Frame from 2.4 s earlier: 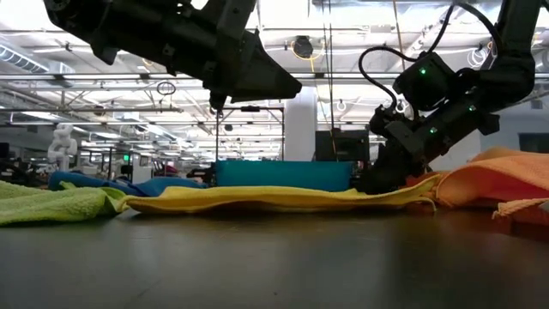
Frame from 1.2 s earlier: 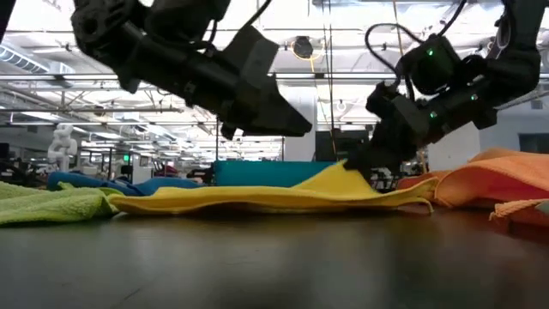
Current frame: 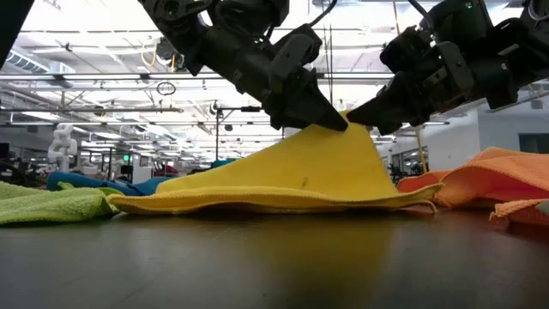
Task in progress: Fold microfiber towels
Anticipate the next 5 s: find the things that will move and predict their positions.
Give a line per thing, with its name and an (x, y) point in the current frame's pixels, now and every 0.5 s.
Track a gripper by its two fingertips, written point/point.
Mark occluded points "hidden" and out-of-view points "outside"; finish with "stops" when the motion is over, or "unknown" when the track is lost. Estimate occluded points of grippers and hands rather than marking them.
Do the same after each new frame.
yellow towel: (296, 173) (296, 173) (298, 169) (305, 163) (305, 163) (307, 157) (335, 127) (301, 132) (286, 136) stops
orange towel: (493, 180) (493, 180) (493, 180) (493, 180) (493, 180) (493, 178) (498, 153) (498, 165) (495, 174) stops
left gripper: (347, 128)/(333, 125) (347, 130)/(338, 127) (345, 120)/(338, 118) (339, 106)/(333, 106) (339, 106)/(333, 106) (339, 93)/(333, 92) (323, 33)/(317, 32) (314, 26)/(307, 25) (309, 29)/(302, 27) stops
right gripper: (347, 117)/(350, 114) (362, 137)/(364, 130) (393, 172)/(387, 158) (425, 182)/(401, 160) (416, 189)/(410, 167) (416, 164)/(419, 153) (448, 67)/(446, 74) (453, 131)/(437, 119) (441, 141)/(417, 120) (423, 139)/(398, 115) (417, 138)/(397, 125)

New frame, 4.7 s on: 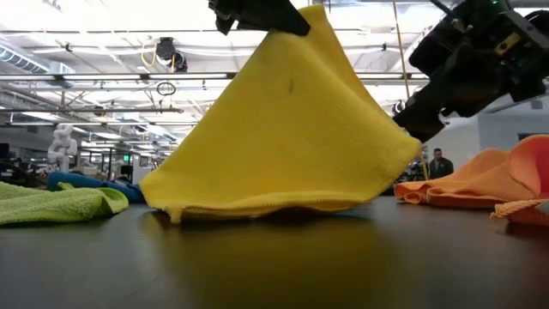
yellow towel: (286, 136) (287, 136) (297, 133) (334, 109) (339, 111) (296, 151) (274, 172) (295, 174) (297, 170) (294, 172) (262, 183)
left gripper: (310, 31)/(303, 30) (310, 33)/(303, 32) (310, 38)/(303, 36) outside outside (264, 3)/(256, 3) (262, 95)/(255, 93) (259, 127)/(253, 126) (251, 122)/(244, 121) (235, 126)/(228, 125) (219, 130)/(212, 127)
right gripper: (417, 144)/(393, 120) (417, 133)/(403, 130) (427, 111)/(427, 130) (474, 50)/(476, 70) (479, 17)/(485, 37) (422, 26)/(433, 43) (365, 114)/(377, 117) (364, 127)/(372, 127) (382, 124)/(388, 121) (396, 145)/(396, 136) (395, 149)/(376, 120)

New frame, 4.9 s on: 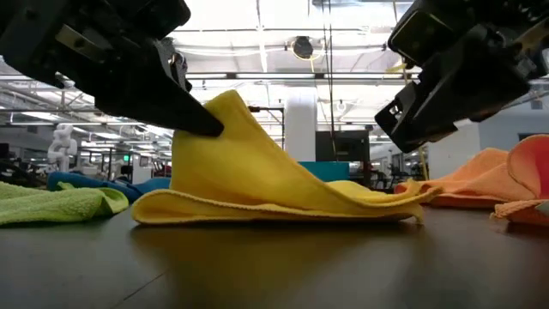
yellow towel: (262, 182) (262, 185) (276, 200) (276, 200) (276, 200) (276, 200) (277, 200) (277, 199) (286, 185) (305, 155) (301, 131)
left gripper: (222, 131)/(215, 129) (204, 125)/(197, 120) (228, 158)/(236, 140) (216, 164)/(213, 152) (203, 170)/(190, 164) (191, 176)/(163, 176) (189, 181)/(137, 184) (187, 185)/(148, 186) (205, 163)/(192, 163) (258, 114)/(250, 112) (261, 99)/(254, 98)
right gripper: (401, 150)/(377, 120) (374, 145)/(370, 119) (338, 155)/(345, 150) (338, 164)/(345, 160) (337, 173)/(346, 169) (337, 181)/(351, 179) (337, 186)/(364, 189) (339, 190)/(361, 191) (337, 162)/(350, 163) (332, 102)/(341, 104) (332, 94)/(338, 96)

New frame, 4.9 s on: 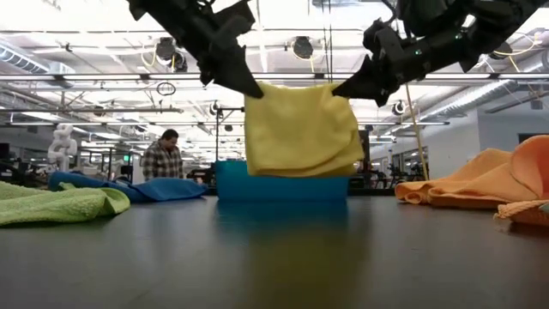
yellow towel: (302, 130) (296, 133) (291, 146) (286, 159) (281, 170) (281, 179) stops
left gripper: (262, 96)/(256, 95) (254, 109)/(248, 107) (250, 127)/(245, 125) (247, 145)/(241, 143) (244, 160)/(238, 158) (243, 128)/(233, 129) (241, 60)/(233, 66) (241, 75)/(234, 80) (242, 90)/(235, 94) (242, 102)/(235, 105) (242, 104)/(236, 108)
right gripper: (332, 93)/(338, 94) (330, 100)/(336, 101) (324, 122)/(331, 123) (319, 144)/(325, 145) (313, 161)/(323, 162) (320, 118)/(328, 123) (338, 80)/(338, 88) (345, 83)/(345, 91) (352, 86)/(351, 94) (358, 94)/(357, 100) (362, 124)/(363, 121)

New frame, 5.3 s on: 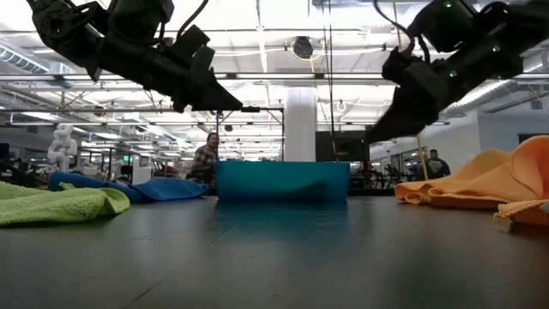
orange towel: (493, 177) (493, 177) (493, 179) (494, 177) (485, 159) (440, 122) (436, 111) (437, 105) (434, 107) (425, 113) (377, 112)
left gripper: (243, 106)/(236, 109) (240, 111)/(234, 114) (242, 110)/(236, 113) (244, 107)/(238, 111) (245, 100)/(239, 105) (258, 86)/(253, 93) (315, 117)/(308, 127) (367, 153)/(356, 158) (365, 169)/(352, 169) (332, 164)/(326, 165) (256, 67)/(250, 76)
right gripper: (365, 142)/(366, 134) (433, 141)/(440, 134) (493, 159)/(517, 152) (493, 166)/(516, 161) (456, 140)/(466, 137) outside outside outside outside outside outside

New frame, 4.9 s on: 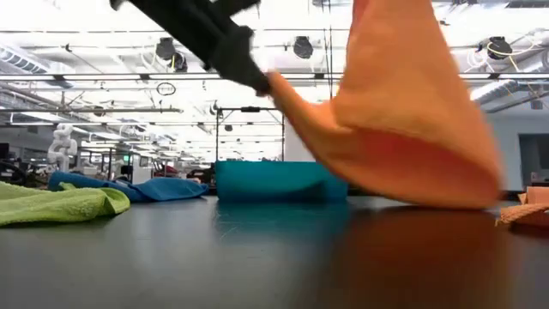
orange towel: (401, 118) (331, 107) (298, 112) (303, 106) (305, 86) (293, 137) (280, 180) (270, 185) stops
left gripper: (273, 86)/(266, 93) (231, 31)/(224, 38) (214, 0)/(208, 5) outside outside outside (186, 124)/(179, 128) (188, 126)/(180, 130) (189, 126)/(181, 130) (189, 126)/(180, 130) (184, 129)/(177, 132)
right gripper: outside outside (381, 39)/(388, 41) (385, 37)/(392, 39) (401, 11)/(410, 14) (403, 87)/(410, 89) (403, 138)/(410, 136) (401, 102)/(405, 87) (398, 130)/(381, 102) (362, 158)/(360, 109) (383, 179)/(391, 178)

